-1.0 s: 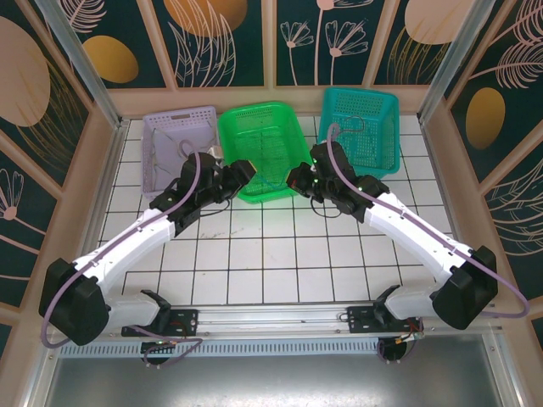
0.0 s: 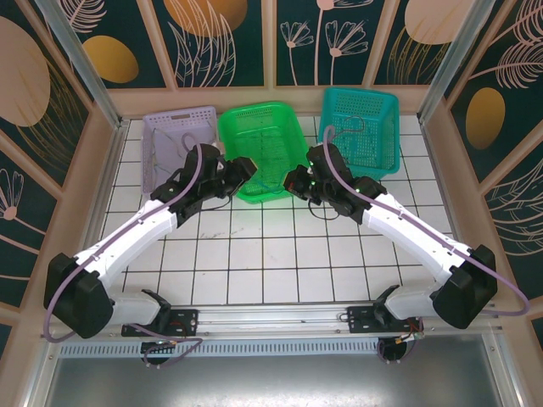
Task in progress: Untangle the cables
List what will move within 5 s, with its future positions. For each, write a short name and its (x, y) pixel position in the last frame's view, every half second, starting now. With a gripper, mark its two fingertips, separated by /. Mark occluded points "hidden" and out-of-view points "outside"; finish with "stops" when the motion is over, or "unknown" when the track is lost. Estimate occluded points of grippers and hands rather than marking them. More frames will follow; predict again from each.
dark teal cable: (271, 185) (266, 184) (257, 186) (259, 182) (265, 173) (268, 164) (271, 155) (272, 153) (272, 156) (274, 161) (277, 163)
robot's left gripper: (247, 176)/(254, 167) (248, 159)/(248, 158) (246, 126)/(247, 126) (253, 119)/(265, 113) (220, 139)/(234, 133) (246, 189)/(256, 184) (241, 197)/(241, 197) (231, 177)/(232, 161) (240, 170)/(240, 169) (239, 185)/(238, 184) (224, 196)/(221, 176)
robot's right gripper: (287, 182)/(287, 182) (289, 184)/(289, 184) (259, 206)/(259, 206) (258, 208)/(258, 208) (276, 191)/(276, 191) (273, 177)/(273, 178) (272, 170)/(273, 170) (273, 168)/(273, 168) (264, 167)/(264, 167) (271, 175)/(272, 176) (276, 137)/(277, 137)

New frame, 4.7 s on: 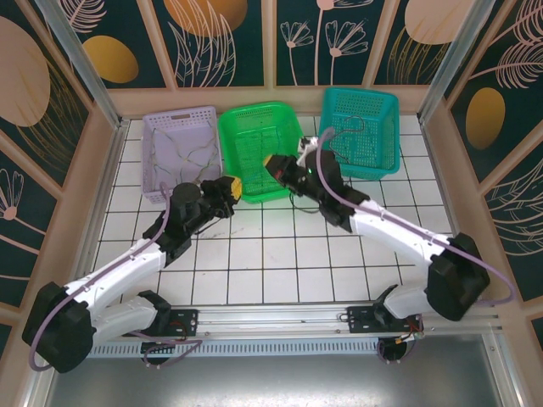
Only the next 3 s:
robot's left gripper: (239, 183)/(238, 179) (216, 188)/(220, 168) (207, 175)/(223, 161) (155, 176)/(185, 158) (138, 210)/(171, 204) (138, 201)/(166, 191) (142, 193)/(172, 187)
robot's right gripper: (267, 161)/(267, 161) (272, 151)/(274, 152) (272, 147)/(297, 152) (373, 159)/(404, 176) (379, 205)/(408, 216) (375, 185)/(402, 193) (371, 182)/(400, 188)

